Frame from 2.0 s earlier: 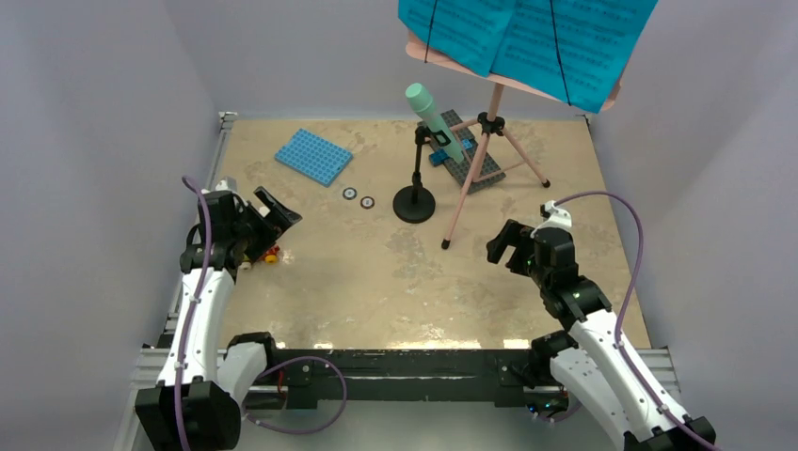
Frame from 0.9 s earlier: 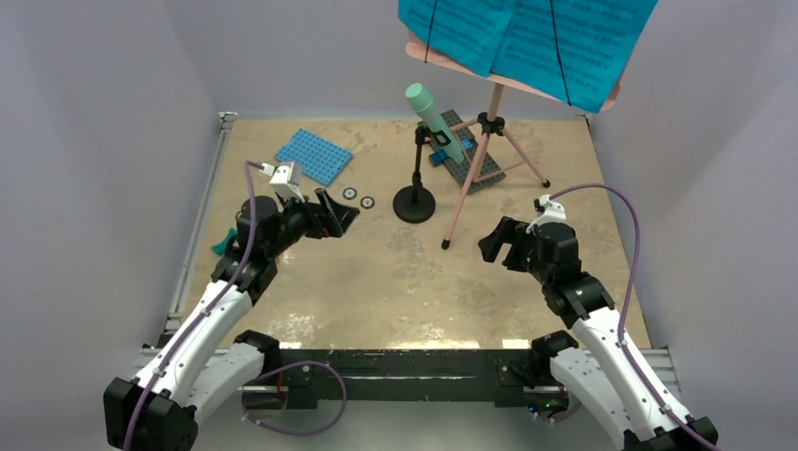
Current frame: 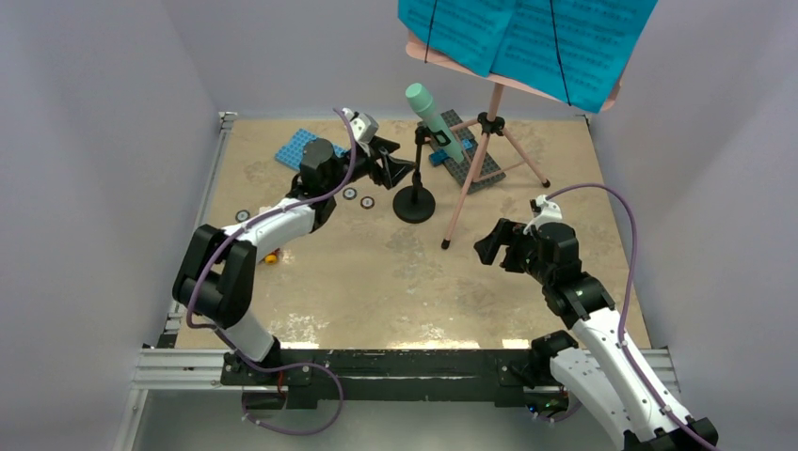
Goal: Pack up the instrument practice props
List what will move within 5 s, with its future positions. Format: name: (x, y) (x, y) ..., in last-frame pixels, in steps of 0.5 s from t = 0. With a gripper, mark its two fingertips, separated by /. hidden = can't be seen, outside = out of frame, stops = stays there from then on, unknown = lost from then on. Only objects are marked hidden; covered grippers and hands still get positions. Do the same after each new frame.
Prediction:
mint green toy microphone: (435, 121) (435, 120) (434, 118) (419, 124) (396, 157) (383, 179) (386, 189) (394, 189) stops
black microphone stand with round base: (415, 188) (415, 188) (415, 188) (409, 197) (393, 228) (388, 245) (387, 253) stops
robot's left gripper: (400, 147)/(416, 164) (415, 145)/(424, 156) (421, 141)/(426, 148) (413, 153)/(415, 155) (392, 186)/(395, 189) (381, 217)/(385, 219) (370, 215)/(385, 222) (342, 211)/(378, 225) (357, 221)/(387, 243) (376, 228)/(397, 246) (380, 214)/(397, 229)
robot's right gripper: (476, 244)/(505, 248) (475, 244)/(504, 248) (475, 244)/(504, 248) (475, 244)/(503, 247) (464, 248)/(488, 245) (442, 269)/(463, 262) (442, 270)/(463, 263) (443, 273)/(466, 266) (436, 271)/(459, 262) stops

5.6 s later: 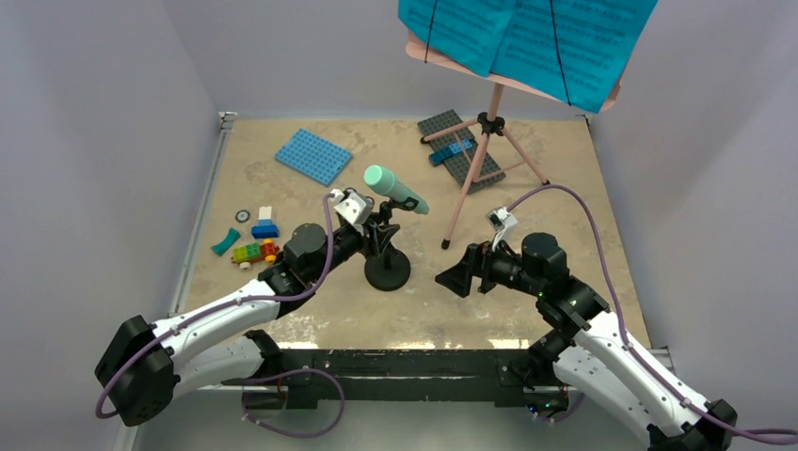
mint green toy microphone: (394, 189) (392, 188) (390, 200) stops
robot's left gripper: (388, 215)/(398, 224) (393, 219)/(395, 221) (394, 228)/(396, 230) stops
robot's right gripper: (436, 277)/(457, 267) (432, 275)/(452, 265) (415, 267)/(429, 266) (402, 265)/(412, 267) (395, 262)/(401, 264) (391, 262)/(394, 264) (391, 263)/(393, 264) (393, 264)/(397, 261) (389, 269)/(404, 264) (392, 267)/(397, 266) (396, 265)/(397, 264)

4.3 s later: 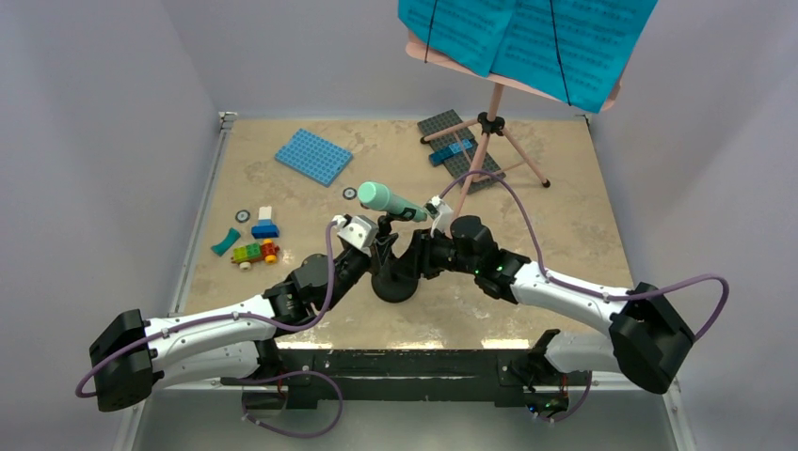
robot's right gripper: (391, 268)/(399, 265) (394, 266)/(395, 265) (398, 262)/(399, 260) (396, 260)/(397, 259) (389, 263)/(416, 236) (409, 259)/(432, 245) (399, 269)/(409, 271) (394, 269)/(400, 273) (395, 270)/(396, 270) (398, 273)/(399, 272) (401, 269)/(403, 268)

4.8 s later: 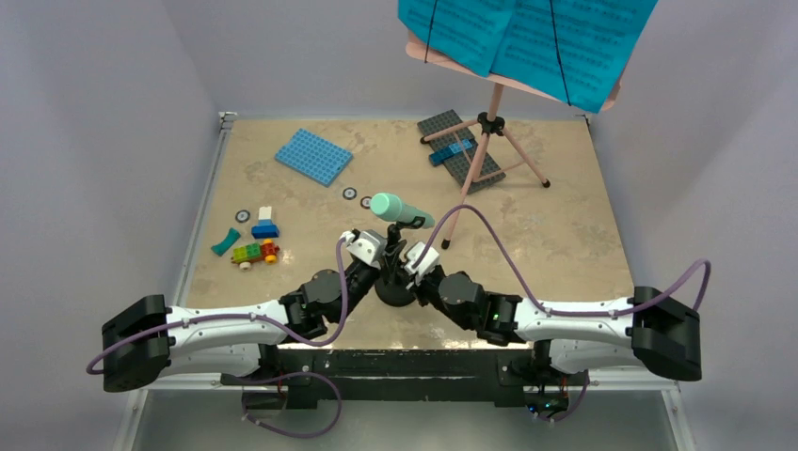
mint green toy microphone: (400, 211) (405, 208) (416, 220) (423, 230) (420, 238) (419, 239) (419, 238) (419, 237) (417, 242) (415, 248) (414, 249)
black microphone stand with round base: (398, 273) (399, 273) (404, 280) (409, 287) stops
robot's left gripper: (404, 240)/(406, 242) (406, 239)/(409, 241) (418, 253)/(420, 255) (419, 259)/(421, 261) (410, 265)/(420, 275) (400, 264)/(417, 282) (400, 249)/(419, 269) (413, 250)/(423, 260) (415, 251)/(422, 258) (412, 259)/(419, 266) (412, 264)/(419, 270)
robot's right gripper: (400, 271)/(402, 269) (396, 279)/(414, 258) (426, 273)/(448, 254) (436, 280)/(458, 263) (438, 282)/(461, 265) (439, 283)/(461, 266) (442, 282)/(465, 266) (445, 283)/(468, 267) (445, 284)/(467, 268) (438, 290)/(463, 272) (434, 287)/(459, 268)

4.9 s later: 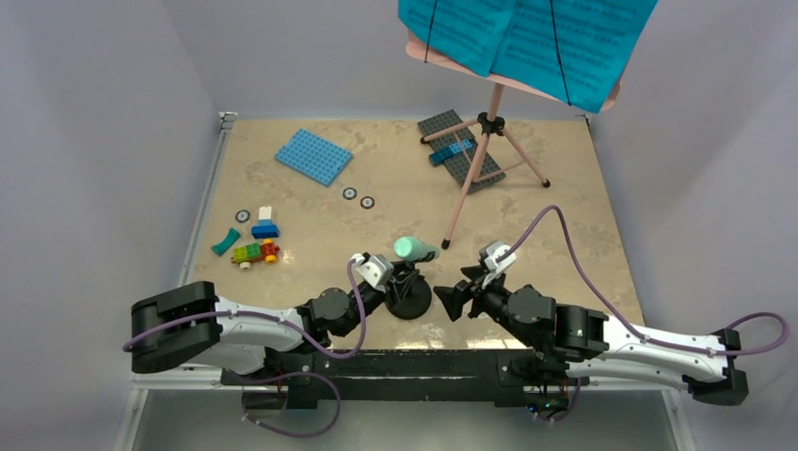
mint green toy microphone: (414, 249) (412, 251) (410, 252) (410, 251) (412, 247) (443, 229) (473, 234) (473, 266) (468, 283) (465, 285) (435, 276)
robot's left gripper: (412, 264)/(419, 270) (411, 267)/(417, 273) (411, 268)/(417, 275) (411, 268)/(418, 275) (411, 268)/(417, 274) (413, 270)/(419, 277) (412, 268)/(418, 274) (407, 263)/(414, 269) (397, 260)/(418, 277) (370, 247)/(402, 271) (377, 278)/(389, 313)
robot's right gripper: (434, 288)/(459, 269) (423, 278)/(447, 252) (406, 271)/(427, 244) (403, 256)/(420, 235) (404, 250)/(414, 237) (431, 229)/(443, 219) (462, 223)/(477, 216) (464, 263)/(476, 260) (457, 274)/(469, 270) (457, 275)/(468, 271) (428, 264)/(433, 256)

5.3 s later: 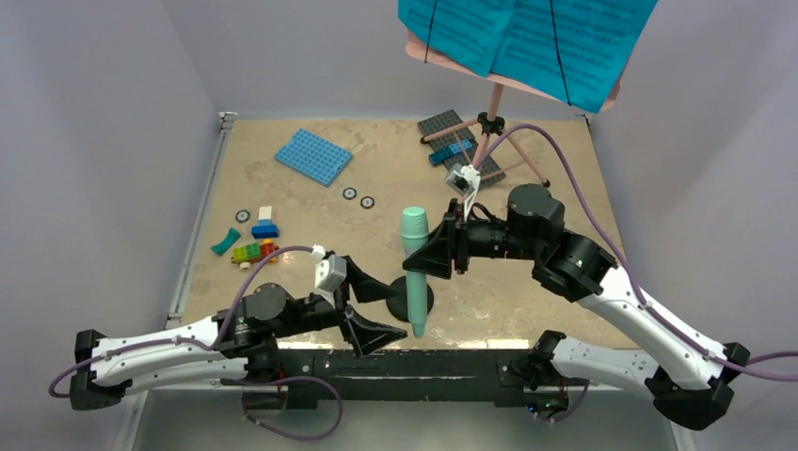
mint green toy microphone: (415, 268) (397, 275) (364, 262) (332, 248) (305, 235) (307, 222) (310, 209) (312, 198) hidden (312, 198) (312, 198)
robot's left gripper: (399, 292)/(406, 330) (401, 287)/(404, 326) (402, 294)/(403, 303) (341, 267)/(351, 269) (306, 246)/(318, 241) (307, 221)/(315, 213) (309, 208)/(316, 200) (308, 209)/(318, 197) (310, 211)/(325, 198) (364, 261)/(384, 273) (395, 281)/(409, 308)
robot's right gripper: (404, 262)/(409, 253) (385, 271)/(388, 261) (375, 276)/(378, 266) (396, 269)/(413, 246) (407, 278)/(424, 251) (438, 289)/(453, 258) (444, 290)/(462, 262) (445, 290)/(464, 262) (446, 291)/(466, 264) (448, 297)/(470, 273) (442, 302)/(467, 282)

